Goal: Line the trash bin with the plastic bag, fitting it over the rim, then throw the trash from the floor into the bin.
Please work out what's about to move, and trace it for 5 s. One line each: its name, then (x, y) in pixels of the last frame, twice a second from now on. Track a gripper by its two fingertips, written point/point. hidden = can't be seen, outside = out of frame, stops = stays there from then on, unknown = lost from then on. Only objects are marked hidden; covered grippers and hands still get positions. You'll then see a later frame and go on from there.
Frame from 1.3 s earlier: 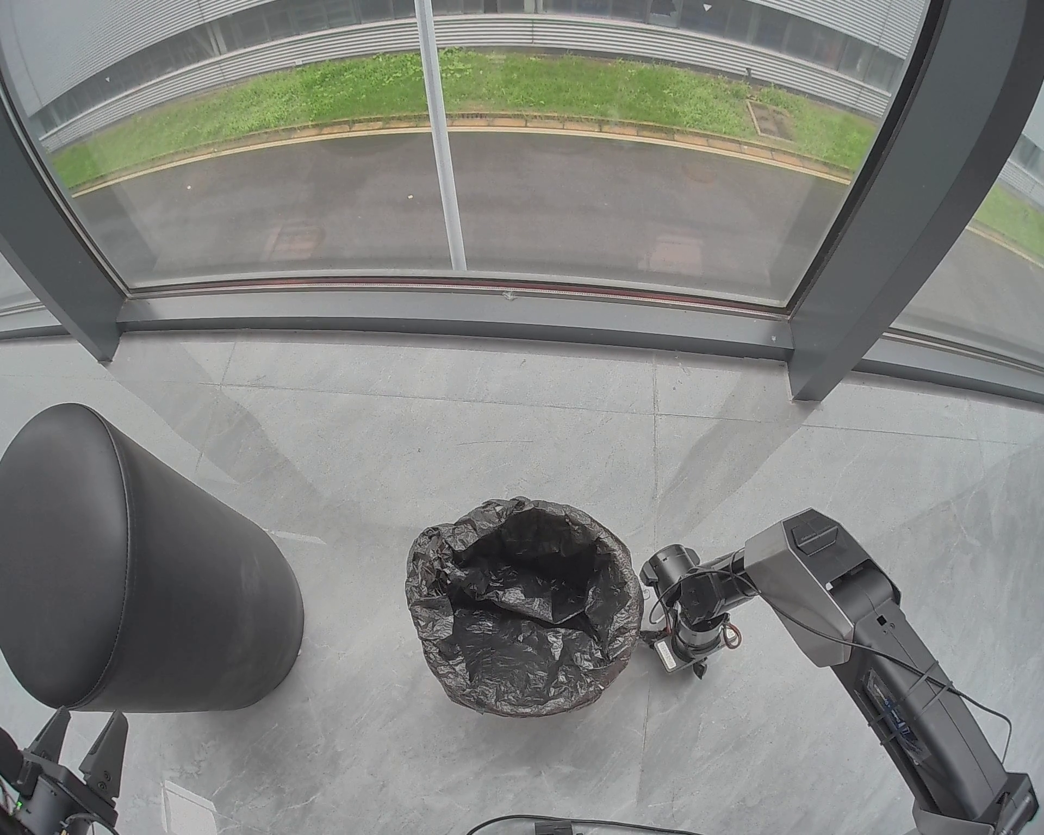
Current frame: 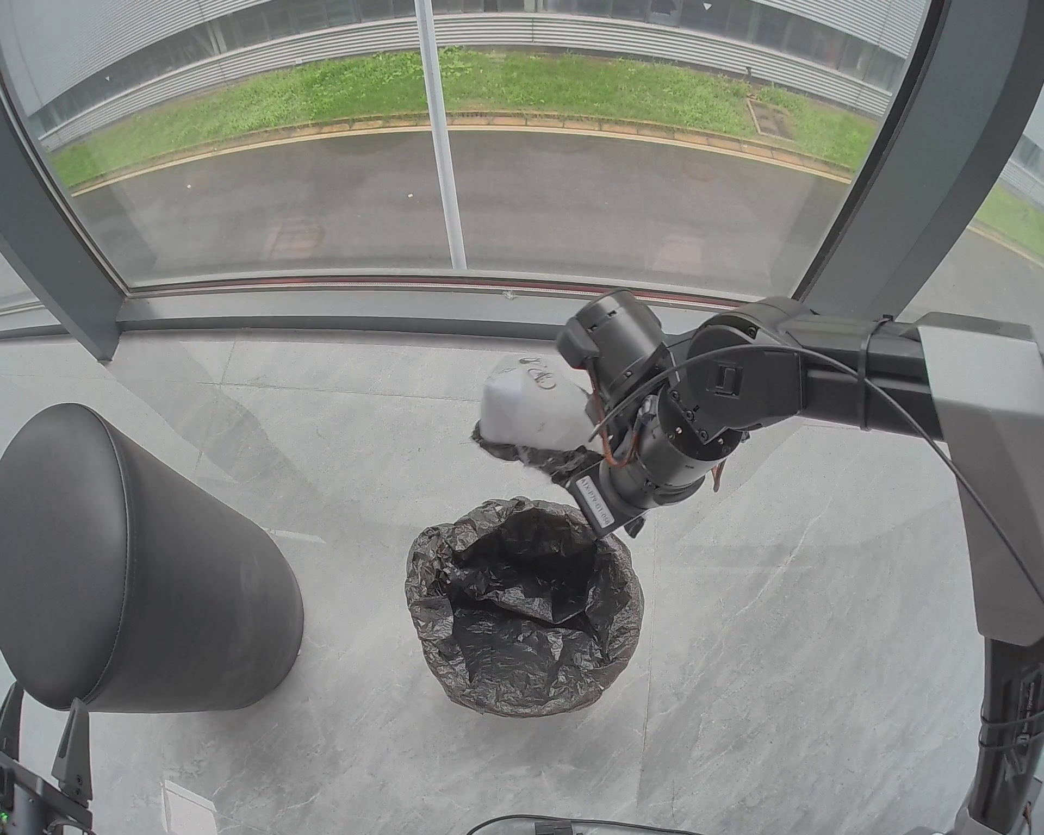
crumpled white and black bag: (535, 416) (443, 510) (454, 546) (474, 566) (500, 581) (502, 588) (504, 590) (506, 593) (509, 600) (511, 606) (515, 608)
robot's left gripper: (26, 688)/(84, 706) (43, 703)/(110, 731) (65, 712)/(138, 755) (68, 714)/(138, 755) (75, 717)/(145, 762) (66, 715)/(133, 755) (62, 714)/(128, 752) (61, 713)/(125, 750) (61, 713)/(124, 749) (61, 713)/(124, 749) (54, 707)/(129, 753)
robot's right gripper: (613, 504)/(617, 501) (543, 597)/(548, 593) (549, 621)/(554, 617) (560, 624)/(565, 621) (527, 653)/(598, 603) (498, 639)/(570, 585) (491, 632)/(555, 584) (503, 587)/(506, 586) (518, 597)/(520, 596) (531, 612)/(534, 610) (529, 588)/(531, 586)

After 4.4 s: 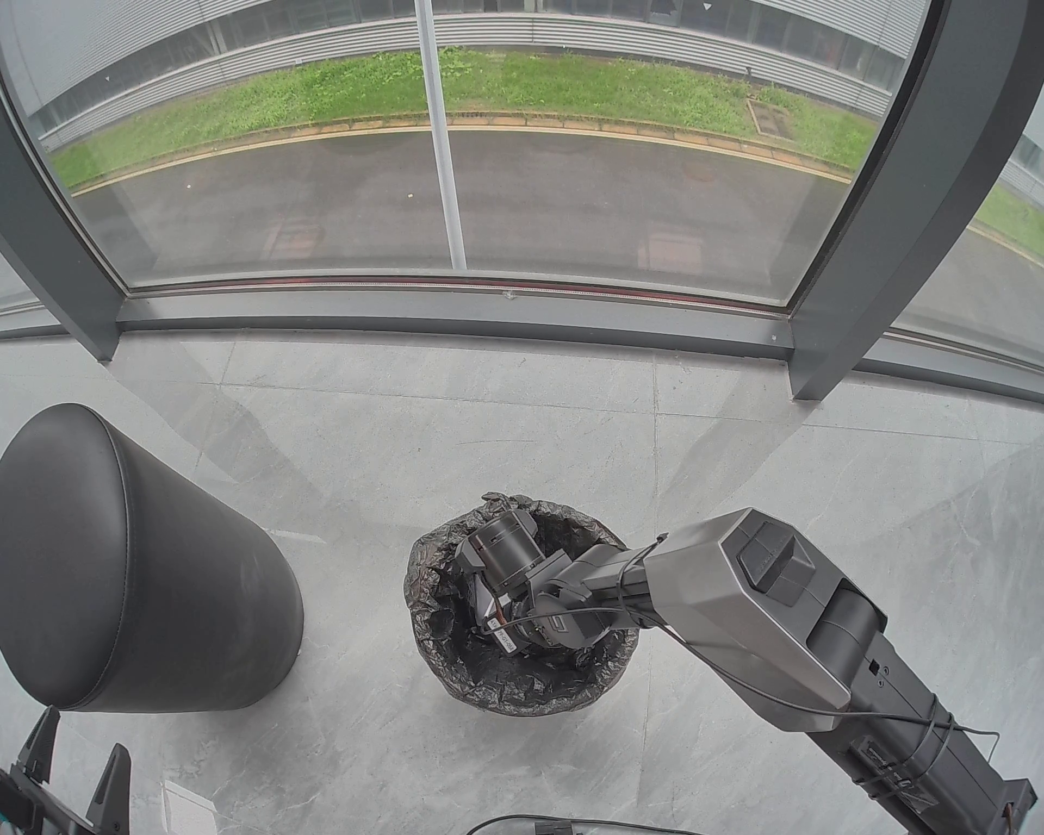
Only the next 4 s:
robot's right gripper: (528, 610)/(530, 608) (529, 597)/(532, 596) (542, 536)/(544, 534) (673, 437)/(676, 434) (1021, 429)/(1023, 425) outside outside outside (1019, 676)/(1021, 675)

